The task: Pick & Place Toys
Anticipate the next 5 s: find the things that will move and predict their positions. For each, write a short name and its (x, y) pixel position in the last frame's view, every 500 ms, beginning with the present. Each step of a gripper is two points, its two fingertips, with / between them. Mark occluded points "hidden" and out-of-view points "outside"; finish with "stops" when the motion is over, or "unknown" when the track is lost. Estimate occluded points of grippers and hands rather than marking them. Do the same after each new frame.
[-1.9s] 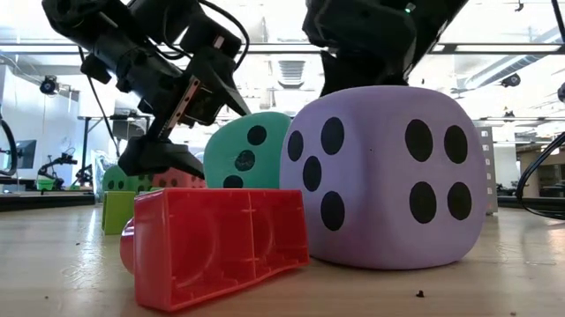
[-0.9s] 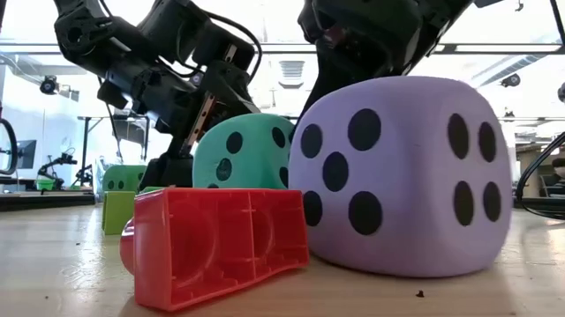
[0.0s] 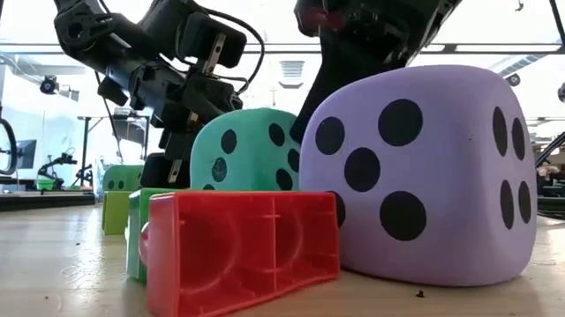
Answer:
teal foam die: (250, 166) (235, 158) (219, 144) (200, 128) (187, 117) (151, 119) (140, 119) (136, 127) (134, 142) stops
robot's left gripper: (239, 160)/(245, 144) (223, 139)/(226, 131) (206, 116)/(207, 115) (185, 102)/(186, 102) (176, 104)/(177, 104) (144, 97)/(145, 97) (145, 93)/(146, 93) (143, 110)/(143, 110) (144, 129)/(144, 129) (145, 134)/(145, 134) (145, 133)/(147, 135)
robot's right gripper: (290, 138)/(299, 146) (316, 102)/(324, 109) (348, 101)/(356, 103) (362, 113)/(371, 111) (360, 112)/(369, 110) (361, 114)/(370, 110) (365, 123)/(374, 118) stops

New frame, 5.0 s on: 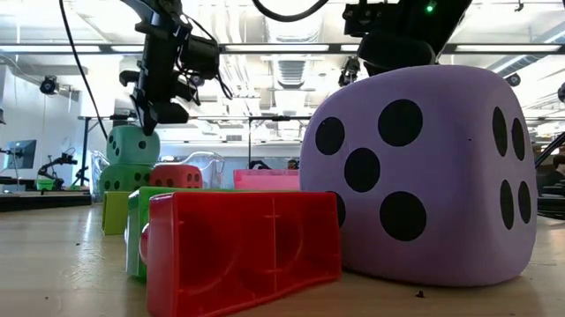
robot's left gripper: (145, 133)/(147, 135) (142, 131)/(151, 140) (143, 126)/(155, 138) (152, 115)/(162, 126) (160, 83)/(169, 83) (151, 72)/(152, 63) (159, 52)/(157, 36) (154, 48)/(145, 24) (147, 45)/(133, 21) stops
robot's right gripper: (365, 127)/(373, 122) (365, 127)/(374, 122) (365, 127)/(373, 122) (363, 125)/(371, 119) (330, 109)/(340, 107) (272, 93)/(286, 105) (257, 91)/(281, 109) (214, 139)/(248, 147) (206, 180)/(243, 181) (208, 203)/(246, 199) (215, 215)/(239, 211)

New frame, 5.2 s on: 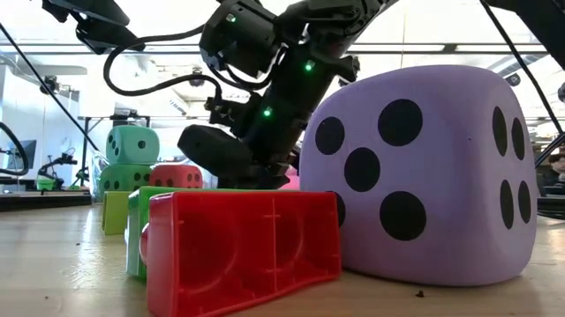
blue toy block: hidden (245, 175) (295, 98) (358, 61) hidden hidden hidden hidden hidden hidden hidden
robot's right gripper: (222, 214)/(236, 212) (236, 182)/(248, 180) (285, 87)/(293, 89) (364, 69)/(371, 69) (408, 105)/(415, 102) (423, 145)/(430, 144) (421, 161)/(426, 160) (420, 162)/(425, 163) (422, 174)/(427, 175) (422, 174)/(427, 174) (414, 166)/(424, 168)

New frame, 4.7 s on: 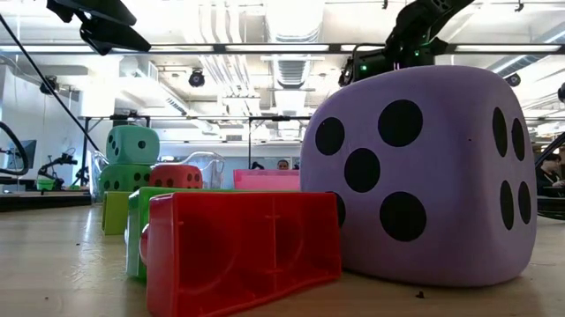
robot's left gripper: (150, 47)/(137, 22) (150, 47)/(137, 22) (150, 49)/(136, 24) (150, 49)/(136, 24) (150, 49)/(136, 24) (152, 59)/(140, 35) (165, 112)/(152, 103) (124, 174)/(116, 162) (129, 206)/(118, 207) (131, 219)/(123, 227) (134, 223)/(126, 231)
robot's right gripper: (420, 174)/(428, 174) (414, 157)/(425, 159) (414, 156)/(425, 157) (417, 157)/(426, 162) (419, 161)/(428, 160) (413, 143)/(424, 144) (365, 94)/(377, 103) (340, 92)/(355, 101) stops

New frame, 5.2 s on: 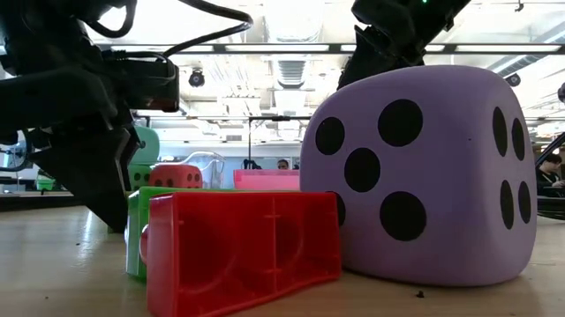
lime toy block: (126, 211) (119, 147) (151, 61) hidden hidden hidden hidden hidden hidden hidden hidden
robot's left gripper: (134, 224)/(129, 229) (113, 185)/(107, 184) outside outside outside outside outside outside outside outside (213, 53)/(198, 20)
robot's right gripper: (340, 94)/(355, 102) (341, 95)/(354, 101) (313, 32)/(313, 40) outside outside outside outside outside outside outside (359, 13)/(364, 16)

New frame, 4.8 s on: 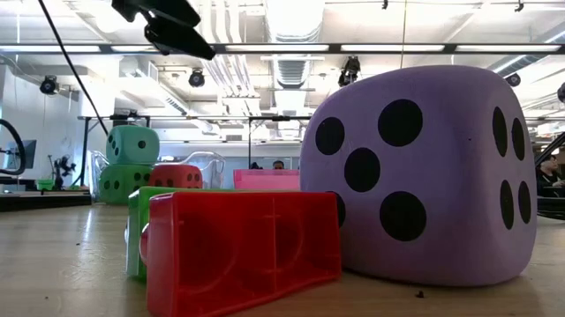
robot's left gripper: (214, 55)/(199, 22) (206, 53)/(190, 21) (208, 50)/(194, 16) (208, 51)/(193, 17) (208, 52)/(193, 18) (207, 52)/(192, 19) (208, 52)/(192, 19) (208, 52)/(192, 19) (208, 52)/(192, 19) (208, 52)/(192, 19) (196, 67)/(177, 41)
robot's right gripper: outside (386, 59)/(392, 61) (397, 120)/(403, 121) (406, 163)/(410, 163) (417, 174)/(419, 174) (411, 179)/(410, 178) (421, 186)/(419, 185) (421, 185)/(419, 185) (420, 185)/(421, 185) (419, 182)/(421, 181) (427, 152)/(430, 152)

